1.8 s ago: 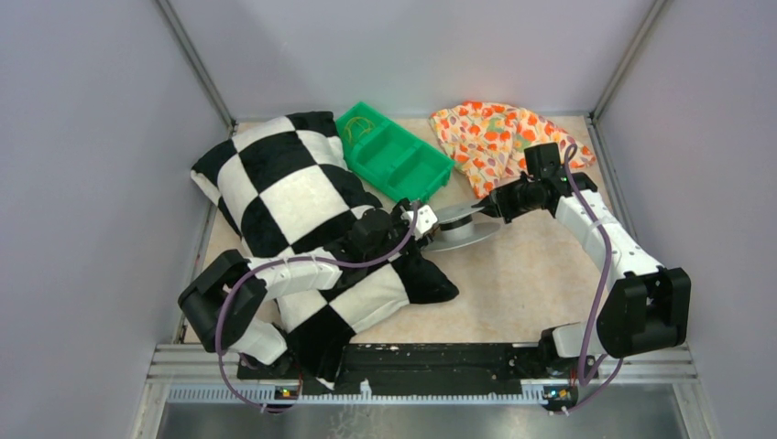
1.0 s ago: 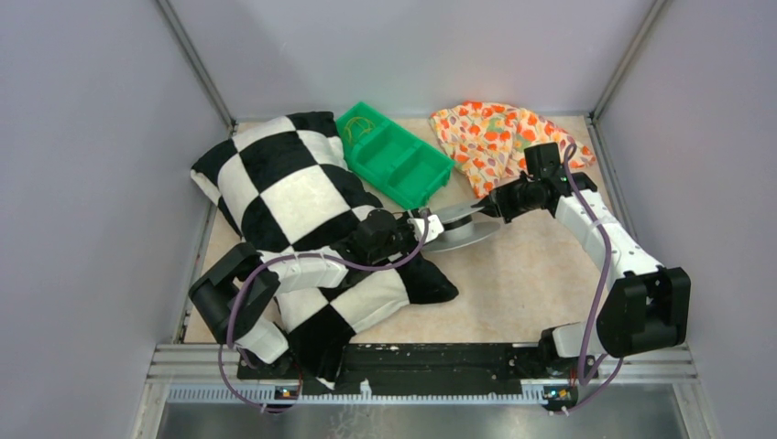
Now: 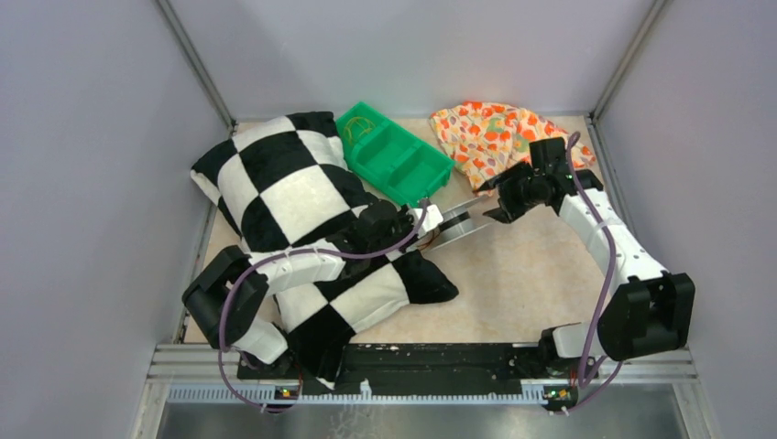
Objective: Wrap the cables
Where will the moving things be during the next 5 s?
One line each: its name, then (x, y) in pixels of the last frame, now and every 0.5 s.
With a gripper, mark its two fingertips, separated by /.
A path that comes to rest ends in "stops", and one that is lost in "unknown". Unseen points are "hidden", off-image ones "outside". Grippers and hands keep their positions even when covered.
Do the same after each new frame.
grey cable spool: (456, 223) (438, 182) (453, 100) (452, 66) (444, 63) (437, 108) (424, 119) (421, 102) (421, 96) (436, 141) (425, 200)
thin red cable: (427, 240) (419, 226) (419, 193) (425, 176) (429, 178) (429, 203) (409, 209) (406, 201) (410, 192) (469, 179) (505, 176)
robot's left gripper: (425, 226)/(425, 226) (411, 186)/(411, 186) (418, 121)/(418, 121) (412, 93)/(412, 93) (401, 84)/(401, 84) (394, 119)/(394, 119) (385, 141)/(385, 141) (381, 127)/(381, 127) (381, 122)/(381, 122) (391, 154)/(391, 154) (389, 206)/(389, 206)
robot's right gripper: (476, 192)/(485, 212) (538, 141)/(557, 170) (466, 186)/(496, 188) (416, 204)/(443, 200) (426, 197)/(431, 196) (504, 173)/(504, 173) (468, 194)/(489, 196) (428, 232)/(448, 231) (417, 222)/(418, 222) (499, 185)/(499, 185) (564, 174)/(564, 174)

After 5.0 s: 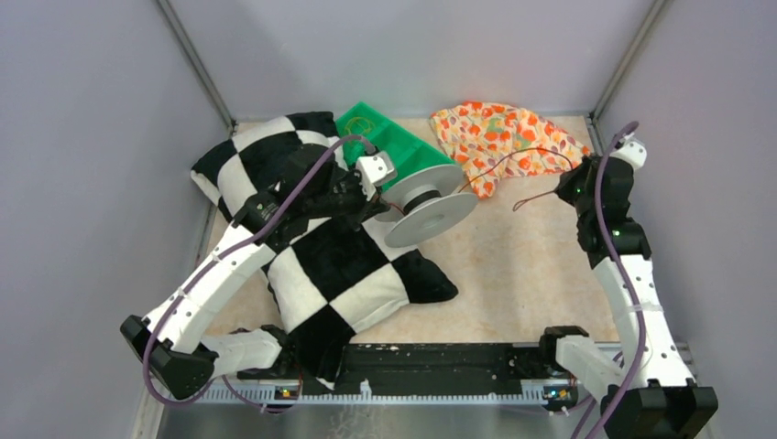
grey cable spool: (424, 205) (421, 204) (428, 200) (434, 194) (443, 178) (462, 155) (464, 132) (467, 131) (460, 120) (475, 142) (468, 172)
thin red cable: (507, 176) (520, 166) (501, 153) (473, 162) (466, 172) (460, 194) (467, 214) (458, 225) (457, 225) (481, 217) (492, 214)
robot's left gripper: (389, 206)/(389, 206) (380, 204)/(380, 204) (396, 204)/(396, 204) (408, 199)/(408, 199) (409, 195)/(409, 195) (439, 173)/(439, 173) (441, 151)/(441, 151) (445, 150)/(445, 150) (435, 142)/(435, 142) (442, 156)/(442, 156) (427, 182)/(427, 182)
robot's right gripper: (565, 174)/(566, 174) (602, 154)/(602, 154) (561, 117)/(562, 117) (494, 130)/(494, 130) (485, 133)/(485, 133) (474, 158)/(474, 158) (469, 192)/(469, 191) (460, 213)/(460, 212) (469, 236)/(469, 236) (497, 218)/(497, 218) (518, 205)/(519, 205)

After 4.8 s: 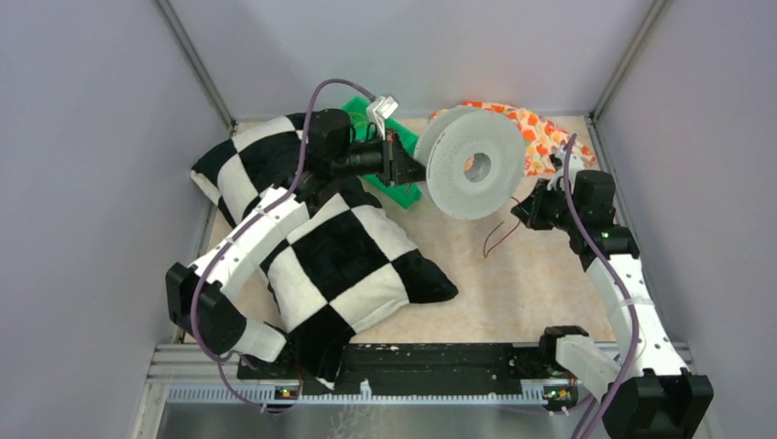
grey cable spool: (471, 163) (461, 190) (462, 203) (468, 189) (471, 163) (471, 149) (469, 146) (460, 132) (455, 122) (462, 117) (456, 141)
thin red cable: (495, 218) (486, 205) (482, 207) (482, 204) (488, 182) (491, 166) (486, 162) (470, 168) (456, 171) (454, 167) (441, 181)
robot's left gripper: (432, 174)/(432, 174) (418, 197)/(418, 197) (424, 215)/(424, 215) (432, 196)/(432, 196) (430, 180)/(430, 180) (433, 172)/(433, 172) (437, 173)/(437, 173) (433, 158)/(433, 158) (429, 149)/(429, 149) (435, 148)/(435, 148) (426, 170)/(426, 170)
robot's right gripper: (514, 208)/(515, 208) (518, 190)/(519, 190) (504, 184)/(504, 184) (497, 171)/(497, 171) (486, 151)/(486, 151) (471, 140)/(473, 144) (467, 152)/(469, 156) (445, 179)/(448, 183) (434, 212)/(443, 218) (445, 238)/(460, 242) (476, 233)/(507, 240)

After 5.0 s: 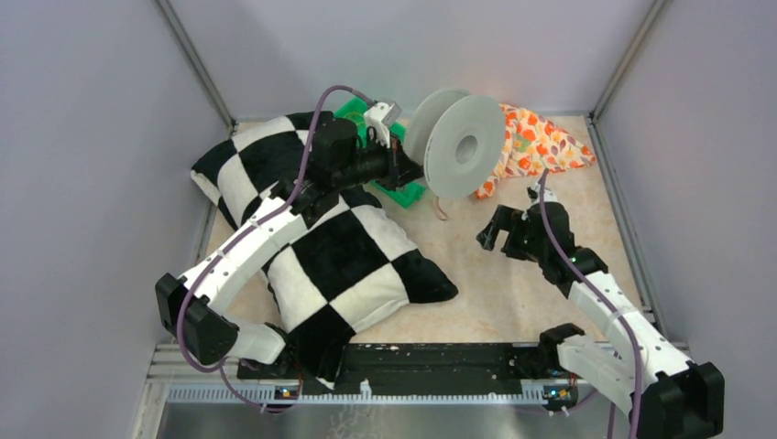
grey cable spool: (455, 143) (450, 122) (448, 108) (460, 119) (464, 122) (464, 122) (463, 125) (458, 152) (453, 199) (459, 216) (461, 211)
thin red cable: (439, 182) (430, 157) (425, 139) (436, 154) (439, 160) (439, 160) (448, 157) (467, 162) (474, 186) (467, 193) (459, 192)
robot's left gripper: (425, 171)/(425, 171) (410, 165)/(410, 165) (419, 141)/(419, 141) (427, 149)/(427, 149) (429, 151)/(429, 151) (430, 151)/(430, 151) (430, 150)/(430, 150) (420, 180)/(420, 180) (412, 210)/(412, 210) (417, 223)/(417, 223) (420, 217)/(420, 217)
robot's right gripper: (480, 235)/(511, 243) (479, 232)/(506, 249) (447, 206)/(453, 233) (441, 175)/(441, 199) (436, 164)/(435, 183) (440, 168)/(442, 182) (443, 176)/(444, 179) (504, 166)/(504, 166) (520, 142)/(520, 143) (467, 135)/(468, 136) (434, 152)/(435, 152)

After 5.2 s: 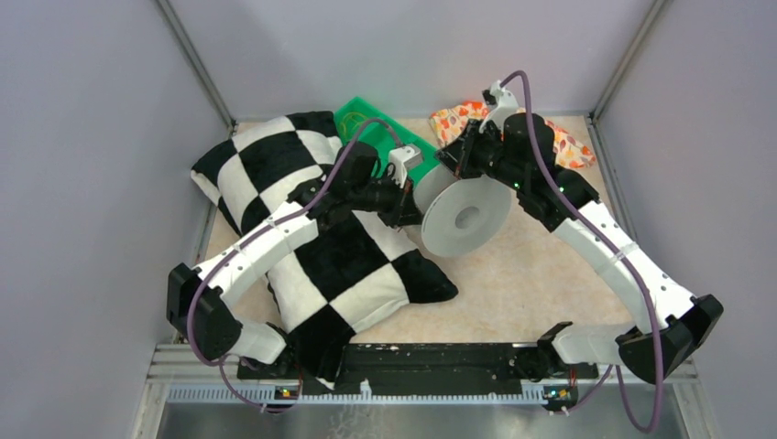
grey cable spool: (463, 209) (460, 221) (455, 228) (446, 224) (444, 230) (447, 234) (449, 236) (452, 233) (458, 228) (465, 214) (470, 203)
thin red cable: (455, 192) (450, 210) (439, 219) (431, 219) (431, 221) (432, 225) (434, 227) (435, 226) (440, 223) (446, 211) (453, 199)
robot's left gripper: (423, 219)/(423, 219) (421, 225)/(421, 225) (418, 227)/(418, 227) (407, 220)/(407, 220) (406, 226)/(406, 226) (410, 231)/(410, 231) (411, 232)/(411, 232) (416, 231)/(416, 231) (422, 228)/(422, 228) (428, 213)/(428, 213) (432, 205)/(432, 205)
robot's right gripper: (436, 153)/(437, 153) (440, 187)/(440, 187) (421, 207)/(422, 207) (417, 204)/(418, 204) (417, 206)/(418, 205) (419, 212)/(419, 212) (420, 215)/(420, 215) (424, 216)/(424, 215) (425, 217)/(425, 216) (426, 201)/(426, 200) (426, 193)/(426, 192)

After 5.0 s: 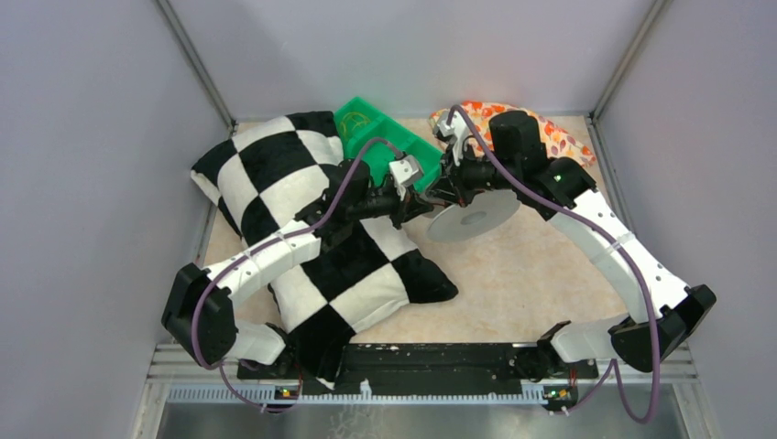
grey cable spool: (470, 203) (469, 200) (456, 176) (444, 153) (444, 141) (444, 147) (452, 177) (462, 177) stops
thin red cable: (453, 199) (452, 197) (442, 180) (435, 160) (435, 145) (431, 149) (436, 182) (448, 180) (453, 179) stops
robot's left gripper: (432, 205)/(432, 205) (433, 205)/(433, 205) (429, 194)/(429, 194) (420, 167)/(420, 167) (413, 165)/(413, 165) (413, 156)/(413, 156) (423, 190)/(423, 190) (432, 189)/(432, 189) (433, 189)/(433, 189) (434, 191)/(434, 191) (433, 203)/(433, 203)
robot's right gripper: (426, 193)/(426, 192) (426, 191)/(426, 190) (415, 197)/(417, 192) (411, 200)/(417, 186) (512, 128)/(550, 126) (506, 205)/(513, 228) (530, 200)/(536, 224) (495, 209)/(498, 230) (494, 206)/(494, 218) (488, 205)/(489, 214) (497, 213)/(497, 214)

